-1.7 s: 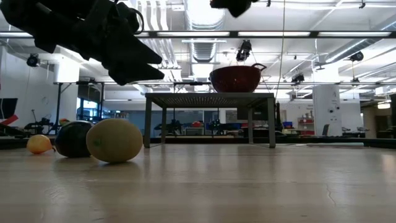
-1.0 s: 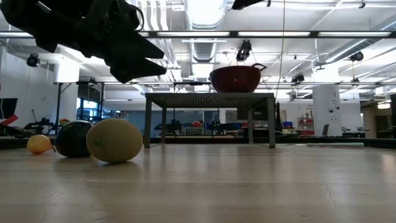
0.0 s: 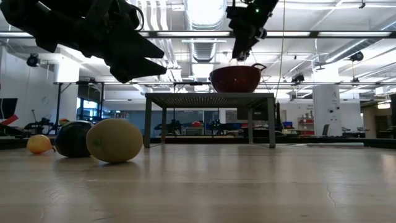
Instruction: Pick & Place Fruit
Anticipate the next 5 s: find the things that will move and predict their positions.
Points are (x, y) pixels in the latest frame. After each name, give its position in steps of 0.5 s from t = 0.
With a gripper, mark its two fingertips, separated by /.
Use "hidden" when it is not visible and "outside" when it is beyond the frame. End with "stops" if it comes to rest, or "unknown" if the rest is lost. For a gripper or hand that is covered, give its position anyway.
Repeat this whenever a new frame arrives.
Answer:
robot's left gripper: (164, 72)/(162, 56) (164, 72)/(162, 56) (164, 72)/(162, 56) (164, 72)/(162, 56) (164, 72)/(162, 56) (164, 72)/(162, 56) (164, 72)/(162, 56) (164, 72)/(162, 57) (163, 74)/(161, 59) (160, 74)/(157, 58) (133, 100)/(128, 88)
robot's right gripper: (234, 57)/(237, 56) (241, 65)/(245, 65) (238, 74)/(241, 74) (238, 77)/(241, 76) (238, 77)/(241, 76) (240, 72)/(243, 71) (243, 55)/(247, 56) (247, 18)/(248, 21) (268, 2)/(267, 5) (291, 51)/(290, 51) (287, 80)/(287, 79)

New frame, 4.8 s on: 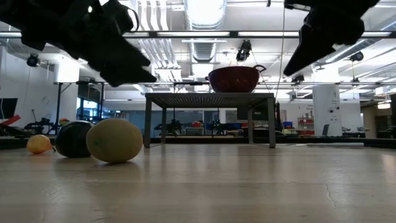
robot's left gripper: (152, 82)/(147, 66) (103, 87)/(96, 78) (64, 73)/(55, 68) (51, 83)/(44, 83) (47, 94)/(37, 97) (44, 108)/(37, 112) (34, 117)/(47, 117) (33, 136)/(49, 137) (39, 145)/(55, 145) (37, 146)/(52, 146) (40, 146)/(49, 146)
robot's right gripper: (286, 73)/(286, 72) (285, 80)/(286, 78) (283, 80)/(284, 78) (283, 80)/(284, 78) (283, 79)/(284, 78) (281, 79)/(282, 77) (277, 79)/(279, 77) stops

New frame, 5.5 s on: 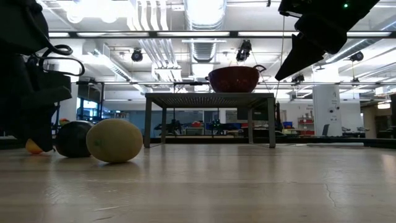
small orange-red pomegranate: (37, 144) (54, 120) (105, 67) (123, 53) (132, 43) (143, 27) (179, 13) (199, 4) (201, 4) (201, 2) (201, 1)
robot's left gripper: (39, 146)/(48, 146) (59, 121)/(67, 120) (111, 72)/(116, 66) (129, 60)/(133, 51) (141, 48)/(140, 33) (149, 38)/(146, 21) (192, 18)/outside (209, 11)/outside (208, 11)/outside (208, 8)/outside (209, 5)/outside
robot's right gripper: (277, 78)/(278, 77) (277, 78)/(278, 77) (275, 77)/(276, 75) (267, 70)/(267, 68) (248, 47)/(247, 46) (216, 18)/(217, 13) (192, 2)/outside (197, 12)/outside (198, 6)/outside stops

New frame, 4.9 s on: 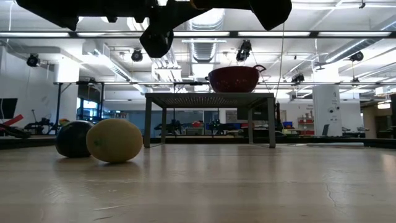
small orange-red pomegranate: (201, 1) (201, 1) (201, 1) (201, 1) (203, 2) (208, 4) (213, 2) hidden hidden (241, 22) (235, 61)
robot's left gripper: (209, 5)/outside (209, 4)/outside (209, 4)/outside (208, 8)/outside (198, 21)/outside (158, 56)/(167, 42) (151, 67)/(161, 58) (151, 67)/(162, 57) stops
robot's right gripper: (199, 5)/outside (199, 4)/outside (199, 3)/outside (199, 4)/outside (200, 4)/outside (207, 8)/outside (205, 10)/(209, 1) outside outside (233, 24)/(237, 26) (230, 63)/(234, 63)

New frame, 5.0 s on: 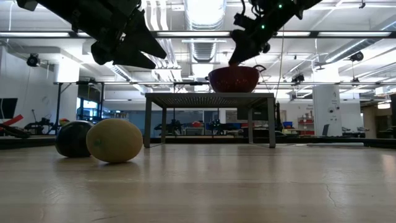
robot's left gripper: (153, 65)/(163, 55) (153, 65)/(163, 55) (153, 65)/(163, 55) (153, 65)/(163, 55) (149, 66)/(159, 57) (140, 43)/(153, 33) (128, 67)/(143, 61) (121, 83)/(135, 79) (110, 101)/(126, 100) (102, 118)/(122, 120) (106, 126)/(126, 127)
robot's right gripper: (230, 63)/(234, 63) (235, 69)/(239, 69) (234, 70)/(241, 70) (240, 57)/(245, 59) (267, 47)/(268, 51) (291, 74)/(291, 75) (299, 77)/(300, 79) (297, 73)/(297, 75) stops

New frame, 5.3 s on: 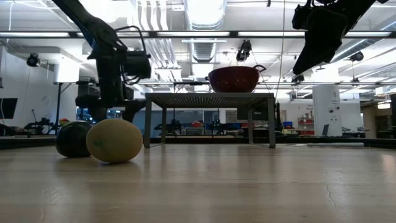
oblong yellow mango: hidden hidden hidden hidden hidden (106, 111) (113, 86) (132, 57) (145, 29) (163, 15) (184, 17)
robot's left gripper: (104, 132)/(124, 133) (104, 134)/(123, 135) (105, 134)/(121, 135) (106, 134)/(120, 135) (103, 133)/(117, 134) (96, 109)/(110, 110) (101, 90)/(113, 84) (121, 69)/(128, 55) (152, 34)/(147, 9) (161, 35)/(154, 16) (198, 34)/(195, 19)
robot's right gripper: (294, 72)/(295, 74) (295, 72)/(295, 75) (295, 73)/(295, 74) (295, 73)/(295, 74) (295, 72)/(295, 75) (294, 72)/(295, 75) (294, 72)/(295, 74) (295, 73)/(295, 74) (295, 72)/(295, 74) (287, 69)/(288, 72) (280, 68)/(278, 74)

